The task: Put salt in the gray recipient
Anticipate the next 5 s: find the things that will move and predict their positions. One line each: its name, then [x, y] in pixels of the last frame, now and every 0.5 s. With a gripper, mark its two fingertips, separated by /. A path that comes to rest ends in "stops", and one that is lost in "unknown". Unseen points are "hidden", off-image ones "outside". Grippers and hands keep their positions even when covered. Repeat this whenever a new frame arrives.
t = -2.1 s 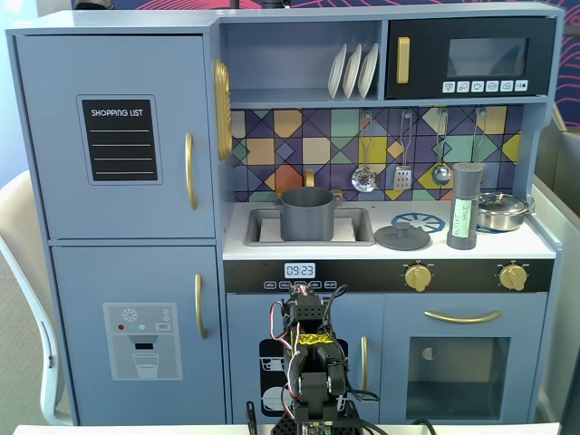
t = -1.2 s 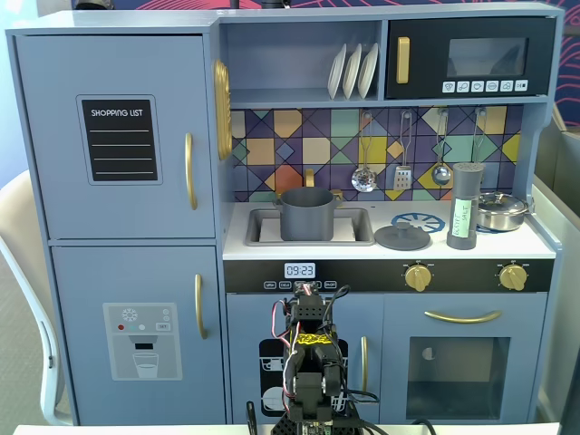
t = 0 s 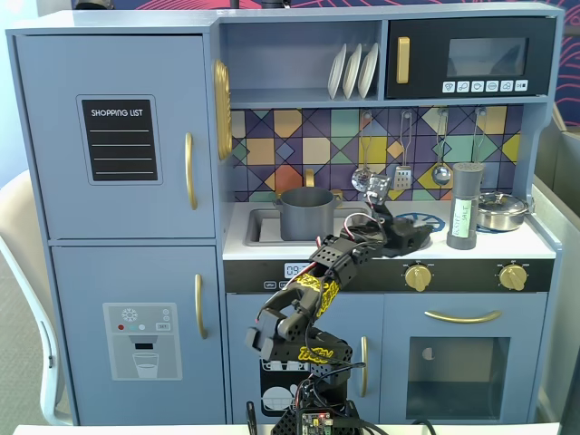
gray salt shaker: [465, 206] [465, 206] [465, 206] [465, 206] [466, 205] [454, 196] [405, 172] [349, 152] [318, 146] [287, 140] [284, 139]
black robot gripper: [413, 221]/[433, 227] [425, 220]/[454, 219] [441, 213]/[471, 212] [452, 206]/[484, 208] [457, 201]/[488, 203] [446, 189]/[475, 192] [397, 165]/[426, 172] [341, 146]/[367, 162] [311, 133]/[330, 158] [282, 120]/[292, 154] [287, 119]/[282, 152]

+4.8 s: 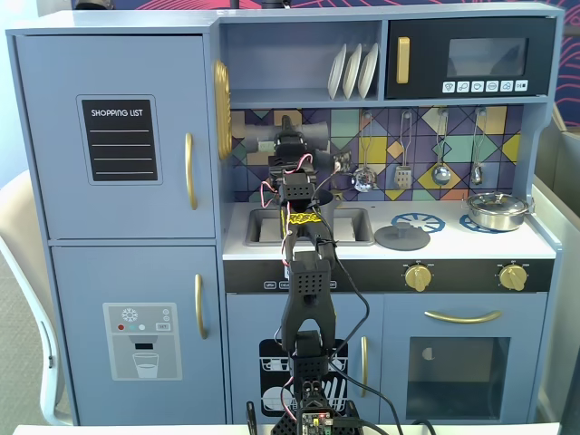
gray salt shaker: [286, 138] [281, 140] [283, 153] [279, 138] [287, 152] [279, 139] [280, 148] [302, 152] [330, 145] [393, 163] [445, 182]
black robot gripper: [286, 116]/[287, 152] [288, 123]/[274, 152] [296, 143]/[271, 160] [292, 123]/[267, 143] [301, 141]/[274, 157] [292, 124]/[267, 145] [293, 136]/[268, 154] [310, 141]/[296, 162] [329, 128]/[335, 158] [384, 159]/[411, 172] [436, 176]/[467, 182]

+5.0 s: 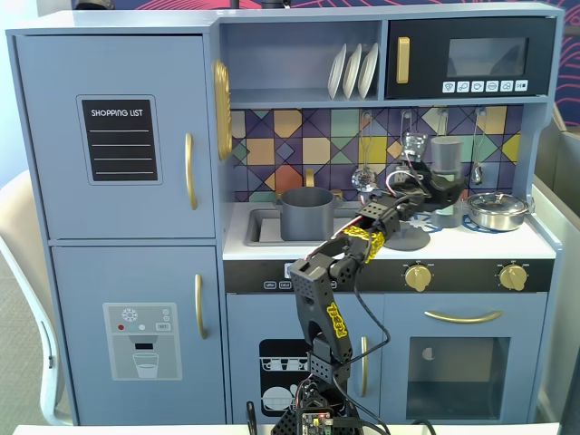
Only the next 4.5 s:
gray salt shaker: [445, 182] [459, 205] stops
black robot gripper: [436, 176]/[467, 182] [450, 197]/[480, 199] [450, 195]/[480, 199] [449, 195]/[479, 198] [451, 202]/[484, 208] [451, 203]/[484, 210] [434, 205]/[464, 215] [382, 231]/[401, 241] [323, 289]/[333, 292] [300, 322]/[307, 322]

